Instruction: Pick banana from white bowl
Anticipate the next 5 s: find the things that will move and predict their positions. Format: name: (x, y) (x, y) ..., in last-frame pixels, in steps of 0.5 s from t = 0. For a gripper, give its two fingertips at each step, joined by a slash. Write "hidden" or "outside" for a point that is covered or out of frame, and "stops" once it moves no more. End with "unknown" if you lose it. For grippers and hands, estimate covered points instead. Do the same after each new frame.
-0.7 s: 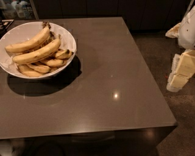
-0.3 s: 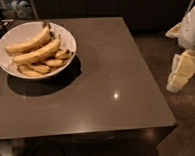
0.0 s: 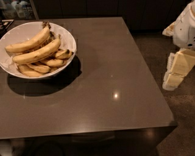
robot gripper: (168, 88)/(163, 33) (151, 83)/(142, 30) (137, 77)/(127, 25) (125, 71)/(116, 20) (113, 65)/(104, 14) (103, 60)/(92, 10) (102, 59)/(92, 9) (86, 56)/(73, 12) (79, 56)/(65, 14) (76, 57)/(62, 17) (71, 59)/(56, 22)

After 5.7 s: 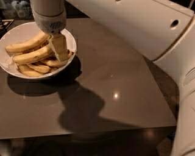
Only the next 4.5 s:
yellow banana: (38, 53) (38, 53) (38, 53) (38, 53) (38, 53) (38, 53) (38, 51) (38, 50) (38, 48) (37, 47)
robot gripper: (63, 62)/(49, 30) (60, 63)/(46, 34) (58, 62)/(44, 39) (56, 61)/(43, 45) (55, 61)/(45, 48) (54, 60)/(46, 48) (53, 57)/(45, 46) (52, 55)/(44, 43) (52, 52)/(44, 39) (53, 51)/(44, 36)

